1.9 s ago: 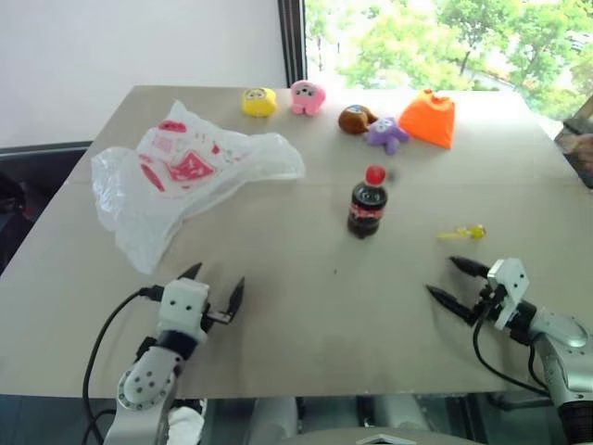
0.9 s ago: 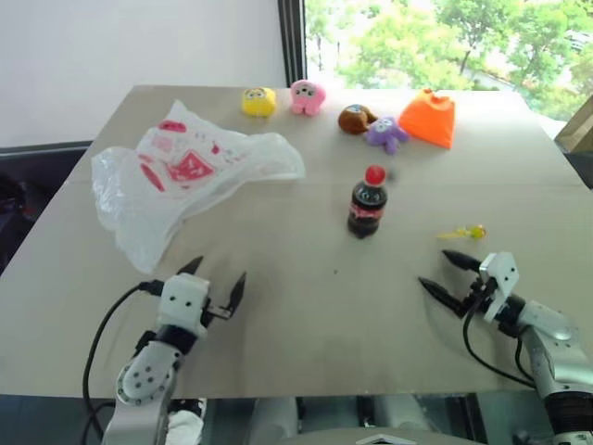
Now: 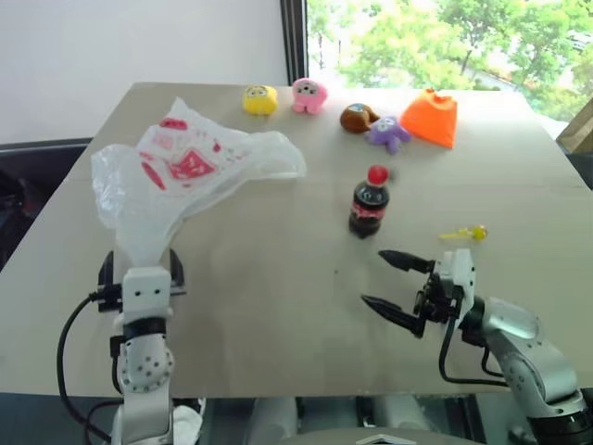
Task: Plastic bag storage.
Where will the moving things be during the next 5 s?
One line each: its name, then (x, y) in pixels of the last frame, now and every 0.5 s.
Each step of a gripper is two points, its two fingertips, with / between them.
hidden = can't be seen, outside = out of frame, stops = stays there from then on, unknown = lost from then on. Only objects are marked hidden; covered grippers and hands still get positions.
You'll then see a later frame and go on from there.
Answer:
white plastic bag with red print: (181, 177) (183, 172) (189, 167) (196, 162) (216, 167) (261, 189) (262, 196) (258, 198) (253, 201) (243, 205) (244, 200)
cola bottle with red cap: (368, 204) (368, 204) (360, 200) (351, 197) (330, 189) (312, 189) (304, 185) (296, 184) (288, 183) (280, 181) (286, 176)
left gripper: (112, 250)/(171, 248) (138, 237)/(144, 237) (170, 211)/(175, 211) (202, 185)/(207, 185) (247, 174)/(251, 174) (315, 221)/(321, 225) (316, 267)/(325, 271) (305, 269)/(314, 275) (294, 271)/(302, 279) (269, 286)/(277, 291) (247, 281)/(257, 283)
right gripper: (360, 297)/(378, 252) (367, 279)/(389, 242) (353, 251)/(374, 218) (339, 223)/(359, 194) (316, 197)/(334, 173) (297, 194)/(313, 172) (297, 187)/(316, 166) (312, 175)/(326, 158) (326, 164)/(337, 151) (333, 160)/(341, 151) (348, 163)/(353, 155)

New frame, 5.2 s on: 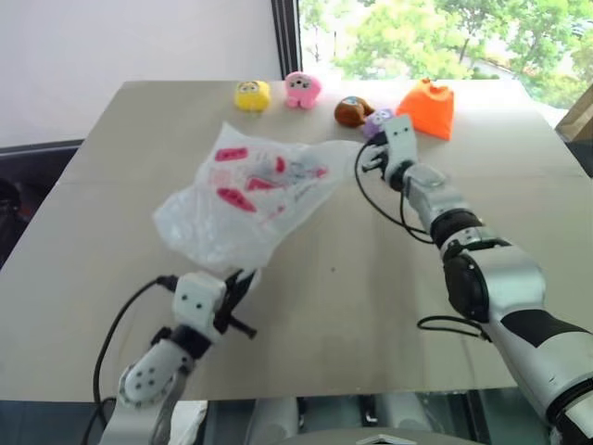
white plastic bag with red print: (248, 196) (341, 160) (355, 157) (366, 156) (364, 158) (362, 159) (363, 157) (364, 155) (363, 156) (363, 156) (359, 145)
cola bottle with red cap: (293, 173) (369, 167) (376, 171) (379, 173) (377, 173) (377, 173) (377, 173) (377, 173) (379, 172) (379, 172) (378, 167)
left gripper: (244, 269)/(256, 272) (283, 195)/(288, 201) (290, 173)/(299, 178) (296, 162)/(307, 164) (296, 163)/(307, 165) (295, 173)/(304, 176) (293, 161)/(304, 164) (289, 147)/(303, 149) (287, 144)/(300, 145) (283, 144)/(296, 147) (271, 127)/(284, 130)
right gripper: (359, 162)/(362, 156) (448, 159)/(453, 154) (461, 194)/(476, 184) (464, 226)/(489, 211) (461, 236)/(484, 219) (459, 231)/(471, 221) (387, 185)/(401, 175) (340, 165)/(356, 151) (402, 216)/(421, 197) (451, 174)/(472, 168) (462, 148)/(467, 146)

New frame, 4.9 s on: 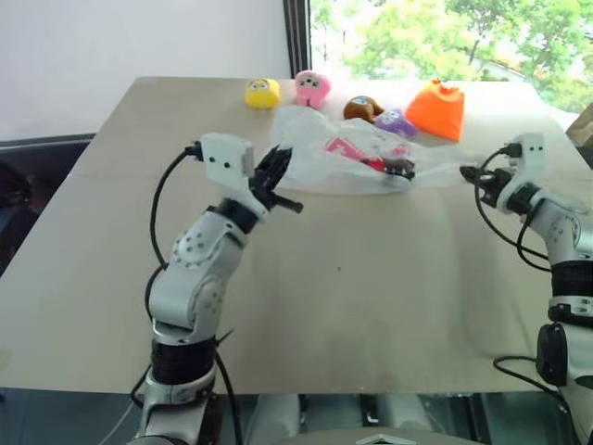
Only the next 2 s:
white plastic bag with red print: (361, 156) (349, 102) (344, 68) (357, 106) (360, 110)
cola bottle with red cap: (381, 172) (367, 151) (358, 137) (355, 144) (355, 146)
left gripper: (280, 146)/(292, 148) (238, 55)/(250, 56) (221, 0)/(232, 0) (219, 169)/(249, 191) (213, 267)/(244, 286)
right gripper: (460, 170)/(464, 167) (471, 64)/(476, 63) (492, 0)/(498, 0) (457, 167)/(478, 157) (445, 244)/(470, 225)

